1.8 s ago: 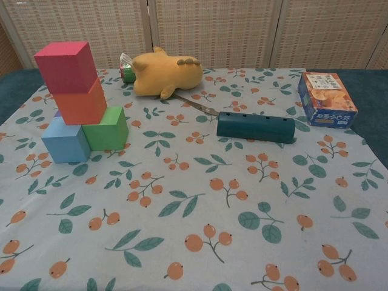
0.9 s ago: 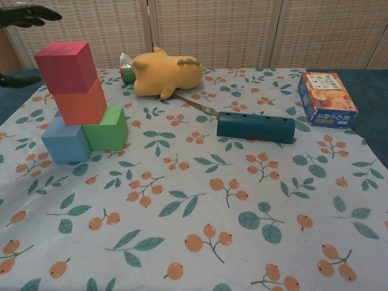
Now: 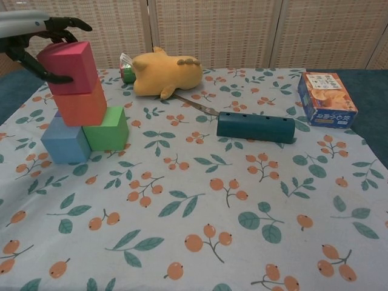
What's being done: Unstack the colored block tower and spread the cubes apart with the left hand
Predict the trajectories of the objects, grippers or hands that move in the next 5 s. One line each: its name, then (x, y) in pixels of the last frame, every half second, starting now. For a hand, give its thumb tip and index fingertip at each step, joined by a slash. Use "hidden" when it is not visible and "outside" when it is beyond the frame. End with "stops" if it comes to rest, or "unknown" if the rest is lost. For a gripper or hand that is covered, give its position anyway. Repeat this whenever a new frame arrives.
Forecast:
pink cube: (68, 68) (44, 50) (13, 178) (20, 202) stops
orange cube: (81, 102) (81, 101) (81, 101) (81, 101) (81, 101) (82, 101) (82, 100) (92, 105) (147, 148) (184, 178) (177, 186)
left robot hand: (73, 80)/(92, 29) (50, 67)/(73, 5) (0, 197)/(44, 129) (0, 212)/(35, 150) (8, 108)/(33, 38) (53, 109)/(77, 56) (87, 108)/(110, 67) (101, 113)/(124, 69) (149, 162)/(183, 104) (161, 179)/(194, 122) (126, 130)/(152, 78)

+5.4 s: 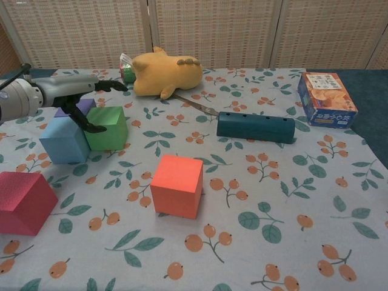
green cube: (105, 129) (104, 132) (133, 128) (194, 145) (208, 150) (210, 154) stops
light blue cube: (66, 141) (63, 142) (63, 142) (63, 142) (63, 142) (63, 142) (63, 142) (63, 142) (66, 141) (94, 142) (124, 143)
left robot hand: (106, 129)/(127, 90) (107, 140)/(127, 102) (136, 135)/(156, 93) (194, 152)/(216, 106) (194, 144)/(219, 98) (135, 133)/(163, 84) (42, 149)/(72, 100) (12, 165)/(43, 120) (20, 168)/(48, 129) (57, 165)/(85, 129) (95, 164)/(129, 123)

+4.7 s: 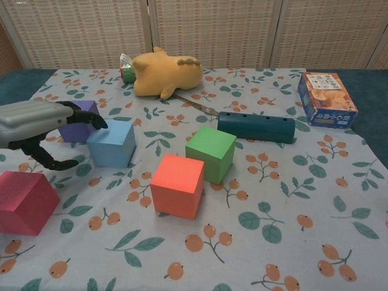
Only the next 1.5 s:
light blue cube: (112, 144) (129, 142) (132, 140) (132, 140)
left robot hand: (78, 162)/(107, 127) (92, 162)/(129, 115) (56, 155)/(98, 88) outside

